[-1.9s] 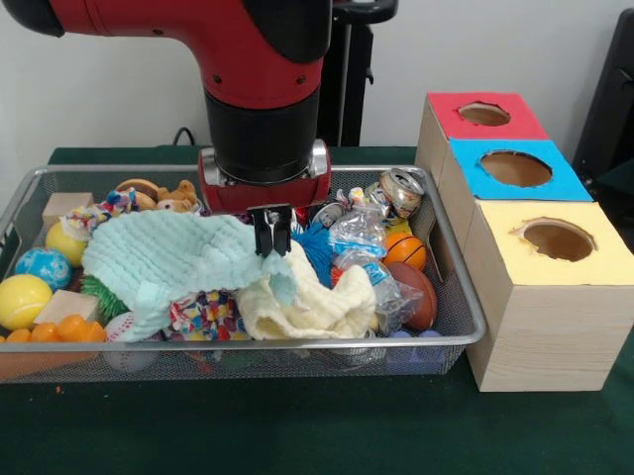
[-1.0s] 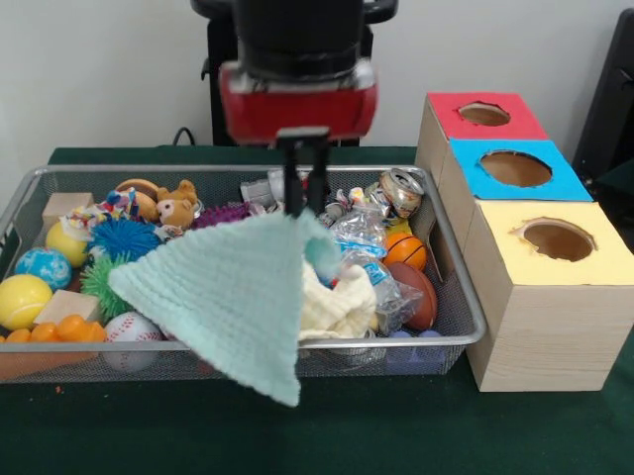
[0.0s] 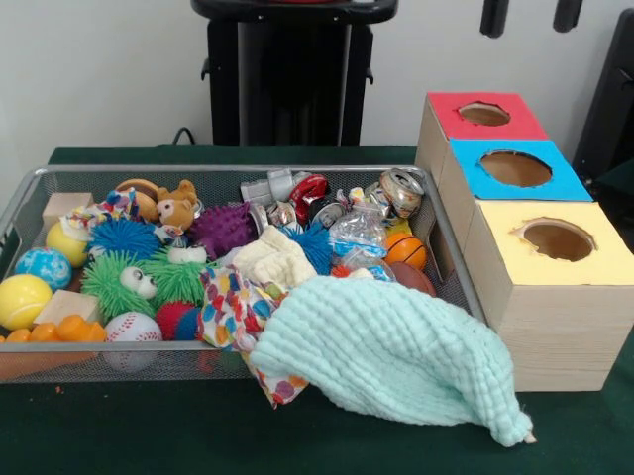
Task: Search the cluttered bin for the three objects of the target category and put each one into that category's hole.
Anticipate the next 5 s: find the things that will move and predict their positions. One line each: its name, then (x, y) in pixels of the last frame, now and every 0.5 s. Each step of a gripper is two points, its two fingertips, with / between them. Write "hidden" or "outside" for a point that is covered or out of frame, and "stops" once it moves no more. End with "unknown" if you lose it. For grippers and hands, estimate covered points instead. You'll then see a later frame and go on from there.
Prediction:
polka-dot cloth: (253, 330) (251, 332) (251, 332) (251, 332) (251, 332) (251, 332) (251, 332) (250, 333) (245, 345) (241, 351) (241, 338)
gripper: (556, 44)/(506, 49) (497, 37)/(446, 40) (376, 94)/(322, 95) (272, 160)/(218, 159) (268, 233)/(214, 234) (290, 311)/(236, 315) (256, 337)/(204, 340) (258, 316)/(209, 319) (273, 317)/(230, 322) (252, 336)/(224, 339) (242, 336)/(242, 336)

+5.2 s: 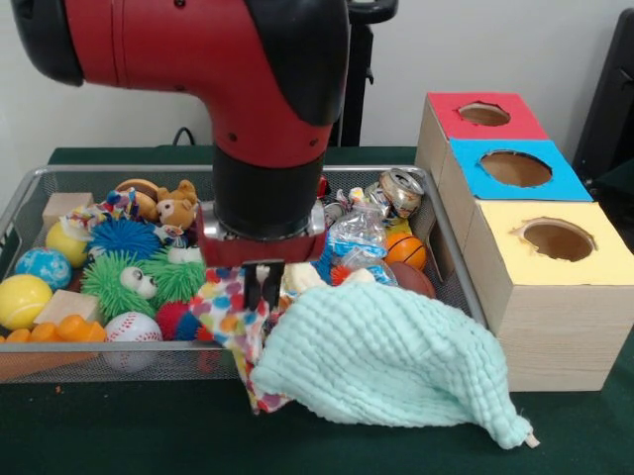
polka-dot cloth: (241, 330) (296, 241) (363, 189) (458, 162) (558, 113) (579, 122) (571, 169) (542, 185) (524, 181) (537, 178) (540, 219)
gripper: (255, 315)/(255, 315) (325, 128)/(325, 128) (413, 79)/(413, 79) (541, 96)/(541, 96) outside (628, 23)/(628, 23) (596, 116)/(596, 116) (565, 154)/(565, 154) (548, 166)/(548, 166) (565, 162)/(565, 162) (575, 215)/(575, 215)

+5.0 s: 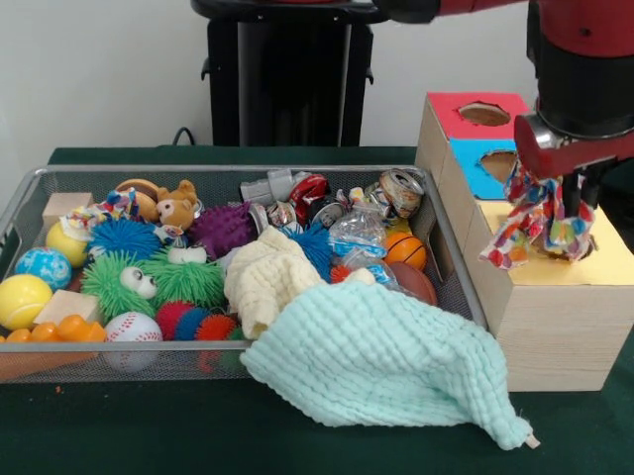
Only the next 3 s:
polka-dot cloth: (540, 219) (507, 230) (507, 234) (519, 237) (520, 234) stops
gripper: (576, 212)/(576, 212) (528, 245)/(528, 245) (534, 253)/(534, 253) (549, 260)/(549, 260) stops

